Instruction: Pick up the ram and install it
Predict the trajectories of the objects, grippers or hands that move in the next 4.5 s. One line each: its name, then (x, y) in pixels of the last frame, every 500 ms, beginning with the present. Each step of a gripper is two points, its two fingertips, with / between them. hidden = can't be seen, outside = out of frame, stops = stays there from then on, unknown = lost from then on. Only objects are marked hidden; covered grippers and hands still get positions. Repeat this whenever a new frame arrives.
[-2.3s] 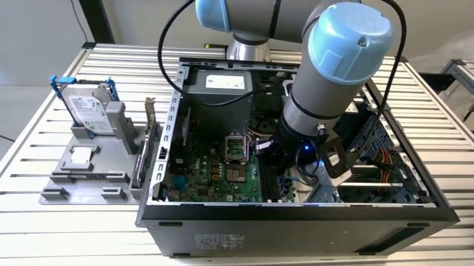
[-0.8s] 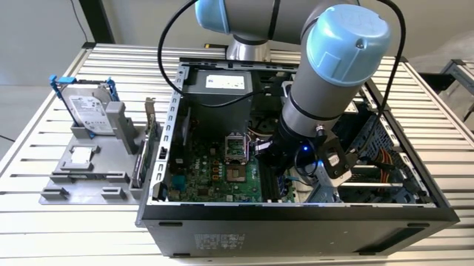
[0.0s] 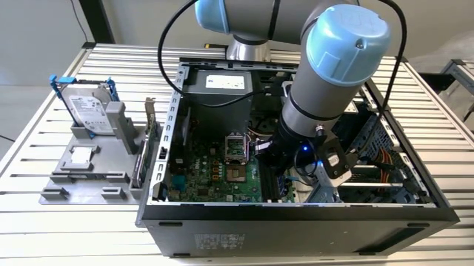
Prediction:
gripper: (278, 172)/(278, 172) (278, 172)/(278, 172) (277, 172)/(277, 172) (277, 172)/(277, 172) (277, 173)/(277, 173) (277, 173)/(277, 173) (292, 171)/(264, 170) (300, 169)/(258, 167) (303, 163)/(260, 161) (306, 157)/(262, 155)

